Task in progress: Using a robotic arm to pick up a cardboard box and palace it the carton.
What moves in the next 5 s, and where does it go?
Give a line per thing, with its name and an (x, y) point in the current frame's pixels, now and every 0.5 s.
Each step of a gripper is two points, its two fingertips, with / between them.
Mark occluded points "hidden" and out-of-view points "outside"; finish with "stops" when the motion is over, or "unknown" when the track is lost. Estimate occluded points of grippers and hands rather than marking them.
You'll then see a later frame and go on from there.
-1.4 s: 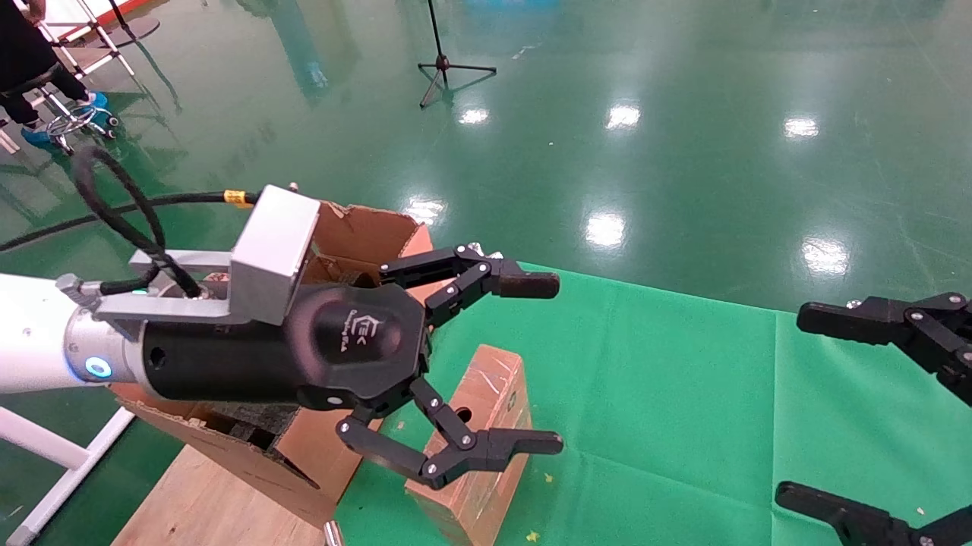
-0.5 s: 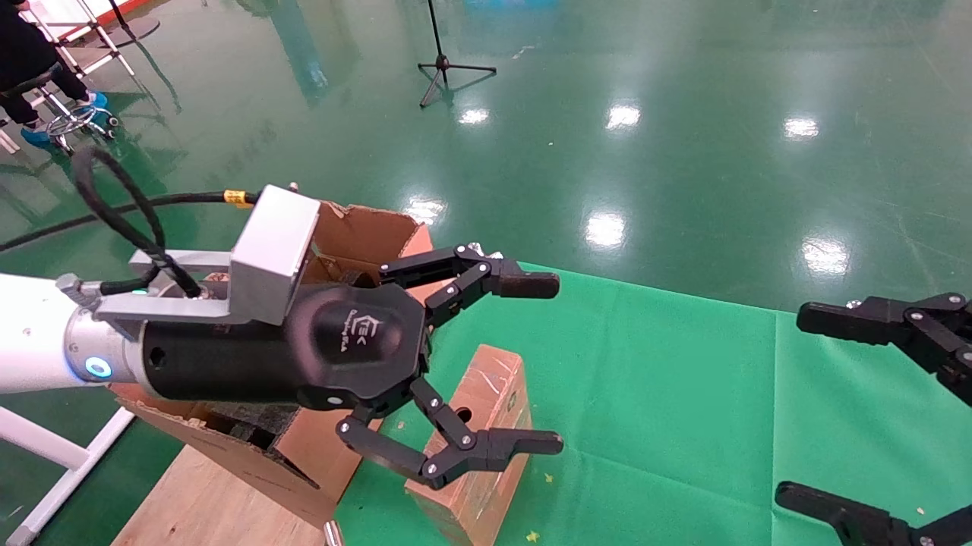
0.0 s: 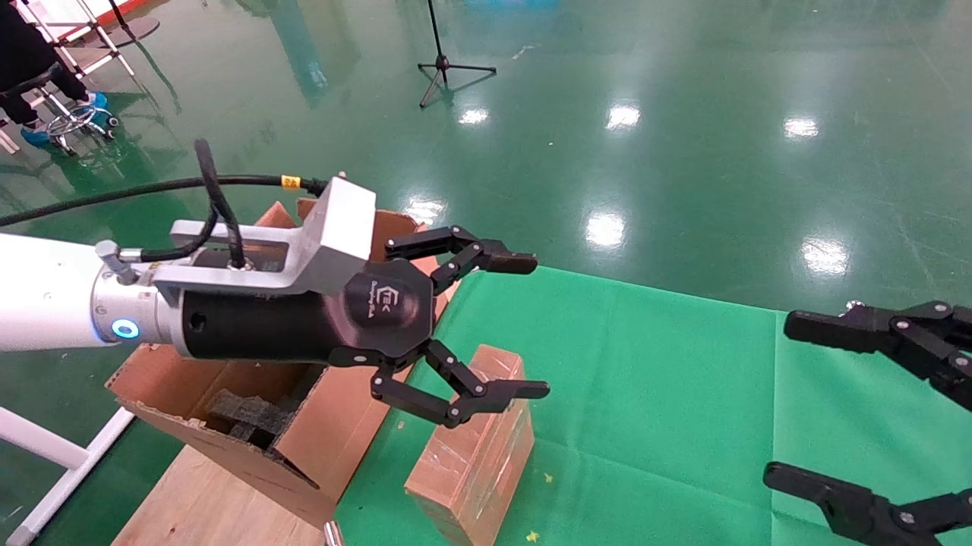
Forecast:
small taped cardboard box: (472, 446) (472, 446) (472, 446) (472, 446) (497, 454) (456, 443) (461, 447) (470, 446) stops
robot's left gripper: (541, 397)/(537, 287) (518, 364)/(510, 277) (512, 363)/(489, 303) (509, 405)/(471, 355) (520, 514)/(481, 450) (484, 424)/(446, 372) (504, 361)/(462, 319) (515, 395)/(471, 352) (519, 421)/(477, 372) stops
robot's right gripper: (943, 542)/(950, 373) (914, 497)/(921, 392) (900, 452)/(902, 423) (899, 441)/(900, 433) (899, 441)/(900, 433) (899, 441)/(900, 433) (899, 441)/(900, 433) (899, 441)/(900, 433) (899, 441)/(900, 433) (900, 443)/(901, 430) (903, 467)/(908, 411)

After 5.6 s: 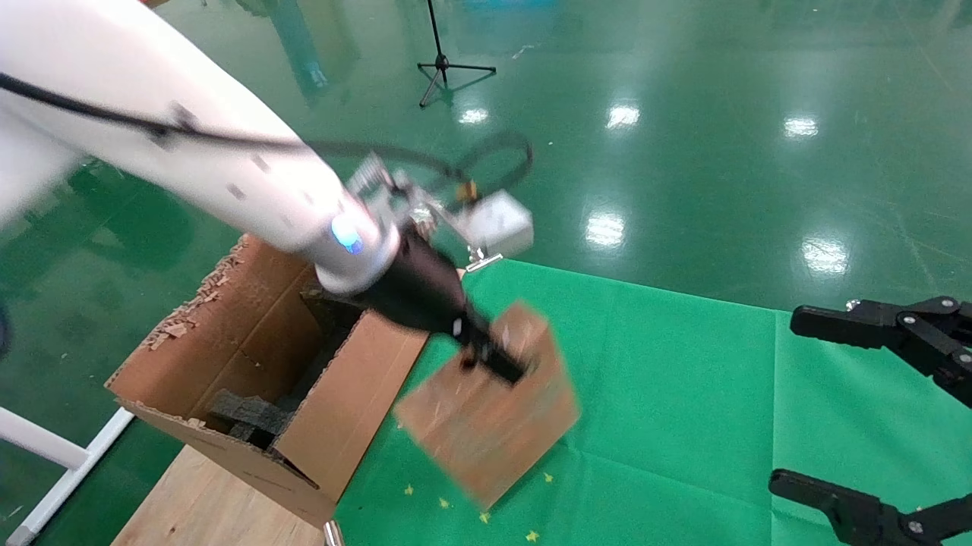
small taped cardboard box: (488, 406) (380, 152) (245, 248) (208, 302) (226, 322) (244, 343) (251, 354) (256, 362) (290, 381) stops
robot's left gripper: (528, 342)/(511, 320) (360, 117)/(346, 100) (221, 205)/(209, 192) (227, 260)/(216, 249) (235, 288)/(223, 279) (252, 312)/(240, 304) (263, 328)/(251, 320) (266, 329)/(253, 320) (270, 330)/(248, 315) (296, 280)/(264, 259) (314, 255)/(278, 230)
robot's right gripper: (929, 522)/(937, 379) outside/(955, 370) stops

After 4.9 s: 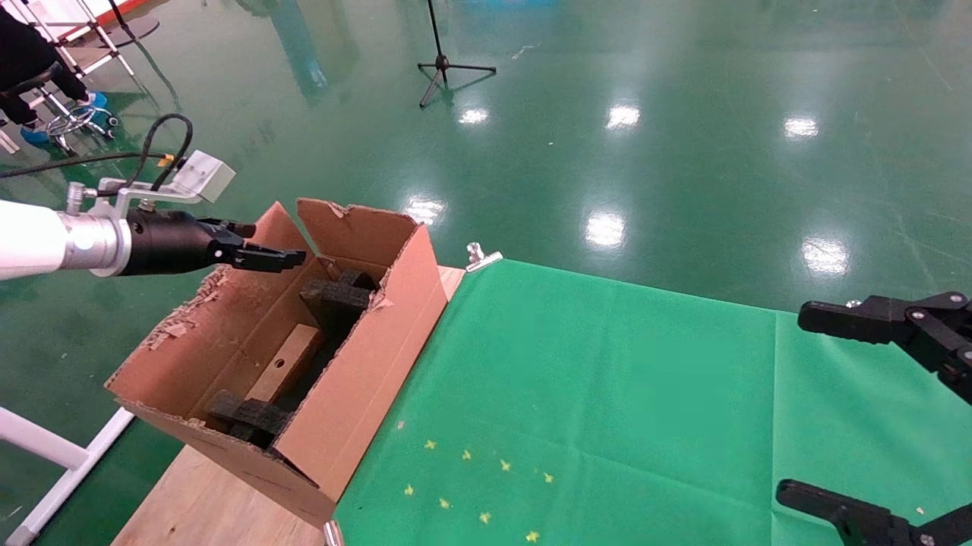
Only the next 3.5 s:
robot's left gripper: (305, 255)/(269, 231) (382, 260)/(351, 230) (465, 276)/(439, 232) (521, 314)/(503, 244) (552, 408)/(548, 288) (554, 452)/(557, 310) (554, 438)/(555, 303) (554, 434)/(554, 301)

